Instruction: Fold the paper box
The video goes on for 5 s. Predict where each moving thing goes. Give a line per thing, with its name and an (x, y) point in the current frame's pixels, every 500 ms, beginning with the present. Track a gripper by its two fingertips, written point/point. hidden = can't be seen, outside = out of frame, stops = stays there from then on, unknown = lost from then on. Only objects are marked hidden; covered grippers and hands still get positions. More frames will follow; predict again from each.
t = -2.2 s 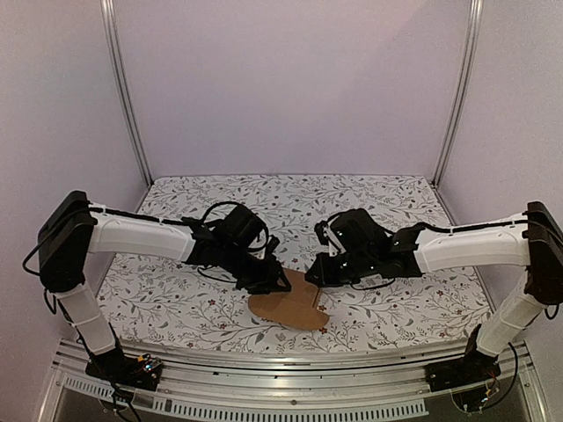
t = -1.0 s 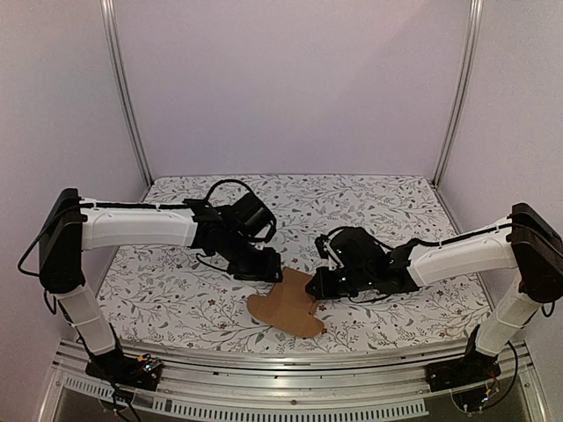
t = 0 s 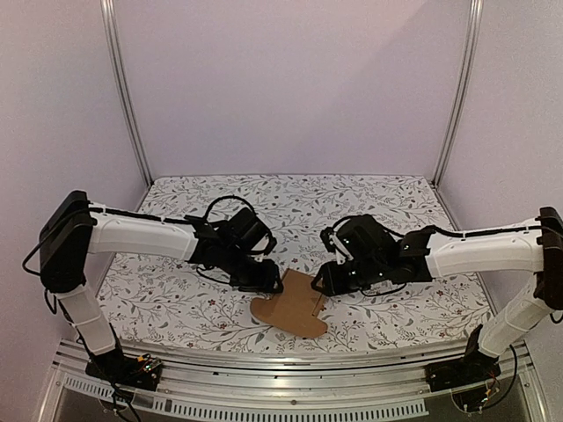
brown cardboard box: (291, 304) (288, 307) (285, 310) (283, 311) (283, 311) (289, 314) (294, 312) (299, 310) (298, 311) (291, 308) (275, 301)
robot's left gripper: (266, 290)/(281, 290) (264, 298)/(281, 296) (254, 305)/(270, 300) (243, 300)/(261, 295) (228, 301)/(255, 298) (245, 306)/(268, 301) (259, 314)/(280, 304) (271, 313)/(288, 300) (276, 311)/(288, 300) (269, 307)/(278, 295) (256, 303)/(257, 289)
robot's right gripper: (313, 286)/(323, 285) (328, 295)/(347, 295) (302, 293)/(320, 296) (292, 290)/(310, 291) (295, 295)/(313, 293) (303, 295)/(311, 295) (315, 295)/(315, 295) (318, 296)/(318, 296) (317, 296)/(320, 296) (315, 281)/(332, 279) (318, 278)/(335, 247)

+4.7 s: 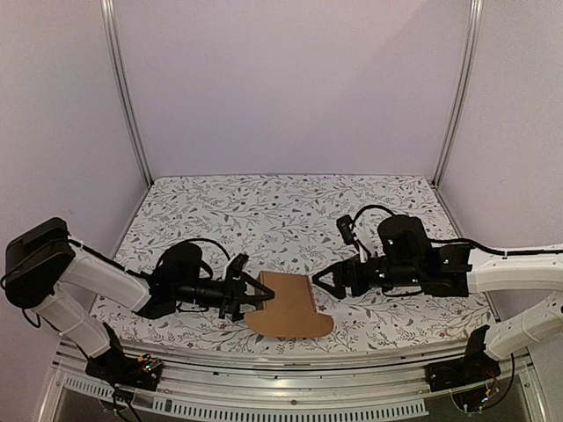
brown cardboard box: (287, 306) (268, 297) (258, 299) (256, 301) (254, 304) (252, 305) (267, 306) (282, 307) (284, 309) (278, 314) (277, 315)
robot's left gripper: (266, 308)/(273, 294) (250, 296)/(249, 282) (245, 300)/(241, 283) (244, 304)/(239, 288) (242, 308)/(237, 291) (240, 306)/(235, 290) (236, 304)/(231, 288) (215, 284)/(221, 278) (217, 281)/(231, 286) (233, 283)/(249, 297) (235, 290)/(245, 301)
robot's right gripper: (313, 280)/(335, 271) (320, 292)/(329, 248) (308, 318)/(308, 264) (290, 325)/(286, 286) (279, 319)/(276, 289) (278, 313)/(276, 293) (281, 314)/(281, 291) (307, 324)/(307, 294) (306, 331)/(306, 303) (299, 335)/(299, 310) (297, 336)/(297, 311)

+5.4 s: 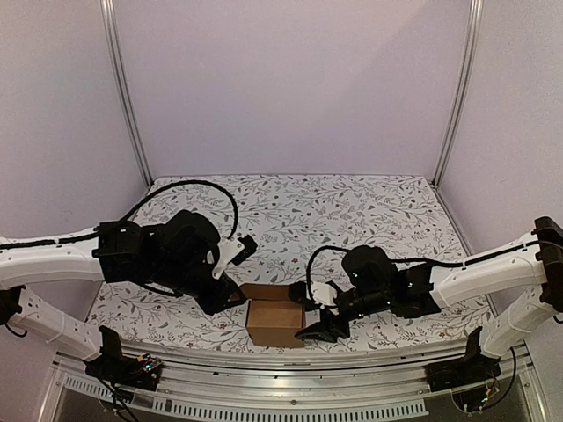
robot's left gripper: (239, 295)/(245, 301) (246, 300)/(248, 302) (247, 301)/(248, 301) (251, 300)/(252, 300) (252, 296)/(252, 296) (252, 295)/(252, 295) (252, 295)/(252, 295) (252, 295)/(252, 295) (249, 298)/(253, 299) stops
robot's right gripper: (297, 335)/(297, 310) (296, 332)/(299, 307) (297, 331)/(301, 306) (296, 330)/(302, 304) (294, 327)/(301, 302) (292, 324)/(301, 301) (285, 316)/(300, 282) (311, 290)/(333, 257) (316, 297)/(331, 270) (309, 310)/(317, 292) (306, 308)/(311, 297)

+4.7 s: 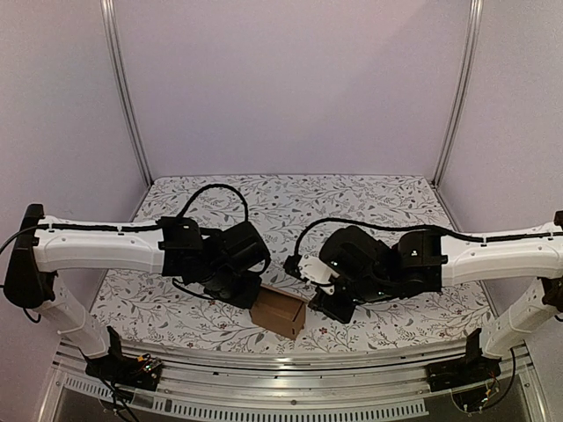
brown cardboard box: (279, 311) (278, 311) (278, 309) (278, 307) (278, 306) (278, 304) (277, 302) (276, 300) stops
robot's right gripper: (310, 307)/(317, 293) (306, 307)/(310, 298) (308, 302)/(309, 300) (308, 299)/(308, 298) (306, 303)/(309, 298) (308, 298)/(308, 298) (302, 294)/(303, 294) (296, 288)/(296, 288) (292, 283)/(292, 283) (292, 282)/(292, 282) (295, 291)/(295, 291)

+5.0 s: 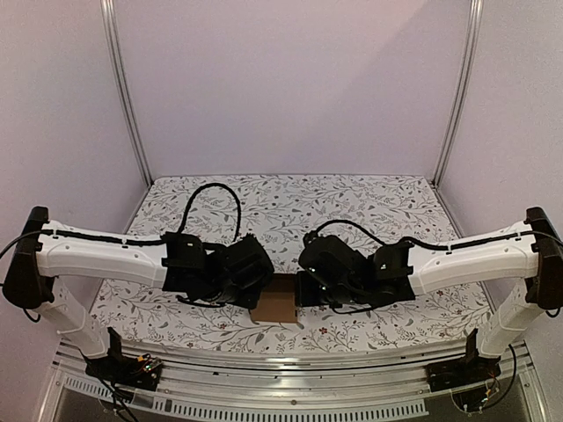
robot's left gripper: (249, 291)/(250, 291) (248, 291)/(256, 293) (241, 296)/(257, 300) (239, 275)/(242, 276) (259, 271)/(259, 271) (262, 286)/(262, 286) (264, 287)/(264, 287) stops
robot's right gripper: (295, 290)/(295, 290) (297, 292)/(297, 292) (294, 292)/(294, 292) (292, 290)/(292, 290) (291, 290)/(291, 289) (287, 291)/(295, 288) (279, 300)/(297, 291) (281, 280)/(286, 276) (279, 287)/(280, 287) (284, 286)/(285, 286) (291, 282)/(291, 282)

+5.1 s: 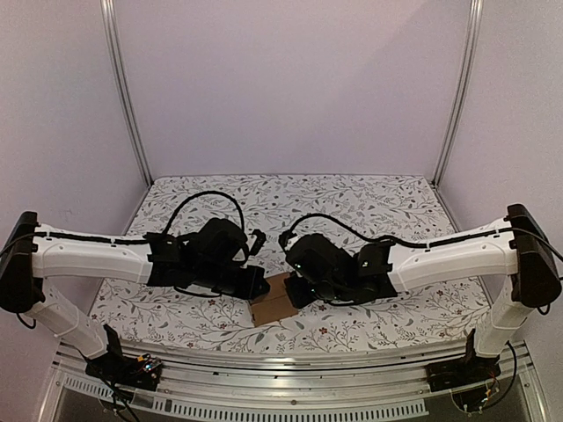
brown cardboard box: (272, 300) (272, 300) (272, 299) (272, 299) (272, 299) (273, 298) (274, 298) (274, 298) (274, 299) (266, 290) (267, 289)
robot's left gripper: (267, 289)/(267, 289) (267, 288)/(267, 288) (267, 288)/(267, 288) (257, 288)/(257, 288) (248, 295)/(248, 295) (249, 295)/(249, 295) (245, 270)/(245, 270) (250, 271)/(250, 271) (256, 279)/(256, 279) (251, 287)/(251, 287) (249, 283)/(249, 283)
robot's right gripper: (291, 283)/(291, 283) (293, 280)/(293, 279) (282, 285)/(282, 285) (282, 285)/(282, 285) (282, 285)/(282, 285) (283, 285)/(283, 284) (291, 281)/(291, 281) (307, 310)/(307, 310) (295, 309)/(295, 309) (282, 284)/(282, 284) (288, 286)/(288, 286)

